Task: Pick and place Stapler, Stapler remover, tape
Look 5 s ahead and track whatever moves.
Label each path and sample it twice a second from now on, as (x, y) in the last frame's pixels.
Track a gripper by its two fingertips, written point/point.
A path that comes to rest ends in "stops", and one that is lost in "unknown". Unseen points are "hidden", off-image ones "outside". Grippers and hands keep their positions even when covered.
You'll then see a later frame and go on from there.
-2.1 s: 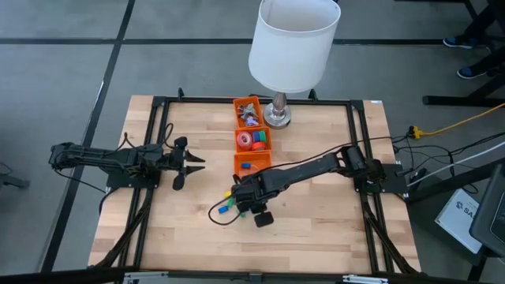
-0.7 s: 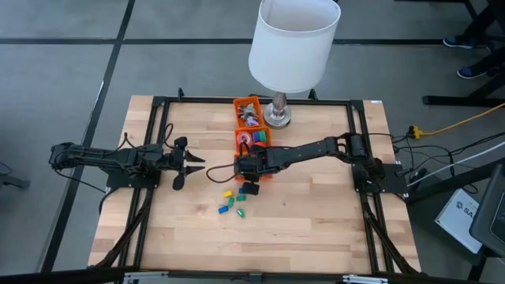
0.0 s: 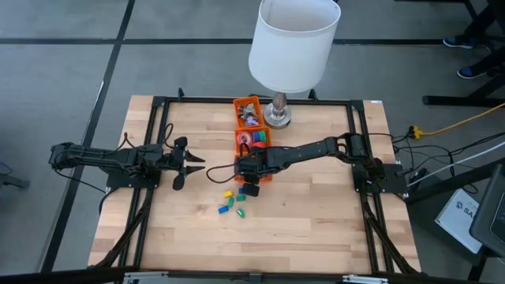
small green stapler: (241, 198) (241, 198) (241, 198) (241, 198) (241, 198) (241, 198) (241, 197) (241, 195) (239, 182) hidden hidden
right gripper: (241, 170)/(239, 179) (241, 178)/(240, 187) (241, 186)/(241, 195) (240, 192)/(241, 201) (240, 193)/(241, 202) (241, 195)/(241, 201) (241, 193)/(241, 200) (241, 192)/(241, 198) (240, 178)/(241, 184) (243, 165)/(243, 171) (245, 159)/(245, 164)

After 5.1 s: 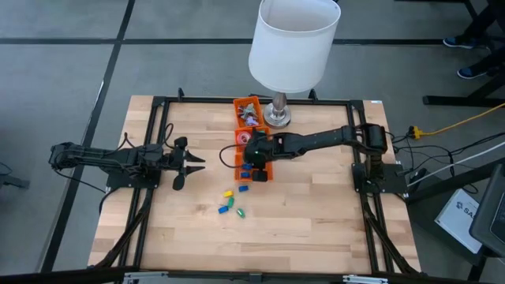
right gripper: (245, 158)/(245, 163) (245, 158)/(245, 163) (245, 160)/(245, 166) (245, 160)/(245, 166) (245, 159)/(245, 164) (246, 159)/(246, 164) (247, 158)/(247, 165) (245, 157)/(245, 166) (242, 163)/(242, 172) (242, 172)/(243, 181) (242, 180)/(244, 190)

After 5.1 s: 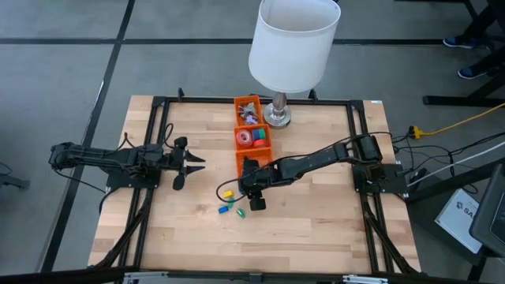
small blue stapler: (243, 189) hidden hidden hidden hidden hidden hidden (246, 167) hidden hidden hidden
right gripper: (242, 182)/(244, 192) (243, 185)/(245, 193) (243, 186)/(245, 192) (242, 188)/(244, 193) (242, 187)/(243, 193) (243, 178)/(244, 184) (245, 169)/(245, 174) (245, 163)/(245, 169) (245, 162)/(245, 170) (241, 166)/(242, 175) (238, 186)/(239, 195)

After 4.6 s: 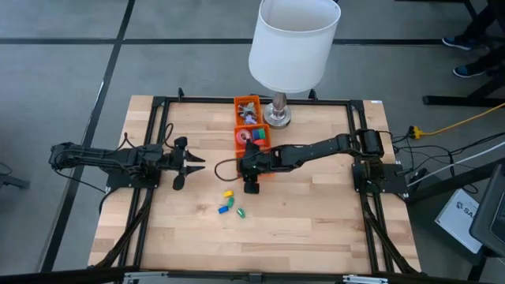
right gripper: (240, 167)/(241, 176) (238, 191)/(239, 200) (240, 202)/(242, 211) (240, 209)/(242, 218) (238, 211)/(240, 219) (238, 210)/(240, 216) (241, 203)/(243, 209) (243, 196)/(245, 202) (244, 184)/(245, 190) (246, 169)/(246, 175) (251, 161)/(251, 166)

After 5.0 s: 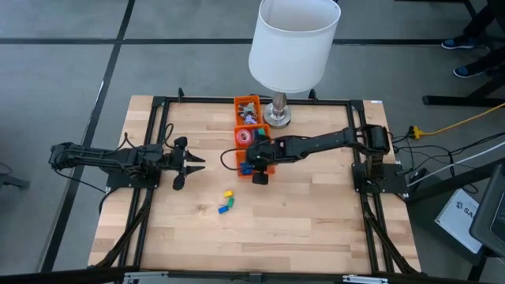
small green stapler: (230, 203) (230, 203) (230, 203) (230, 203) (230, 203) (230, 203) (230, 203) (230, 203) (233, 209) (249, 230) (259, 243)
right gripper: (250, 161)/(250, 166) (258, 160)/(257, 166) (259, 158)/(258, 166) (252, 158)/(252, 167) (244, 164)/(245, 174) (240, 172)/(243, 181) (236, 180)/(239, 189) (231, 188)/(235, 197) (228, 191)/(232, 199) stops

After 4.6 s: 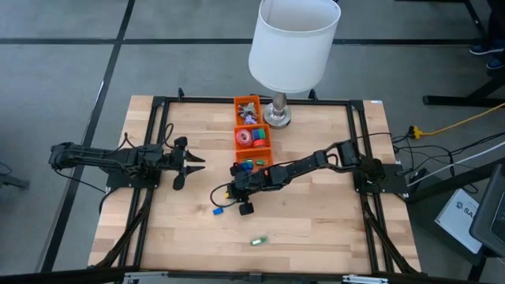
small yellow stapler: (230, 194) (229, 193) (228, 191) hidden hidden hidden hidden hidden hidden hidden (260, 170)
right gripper: (228, 192)/(231, 198) (228, 190)/(231, 196) (228, 188)/(231, 195) (235, 183)/(236, 189) (246, 175)/(245, 180) (257, 166)/(255, 171) (260, 166)/(258, 171) (260, 164)/(258, 174) (257, 165)/(256, 175) (253, 183)/(256, 192) (252, 198)/(259, 205)

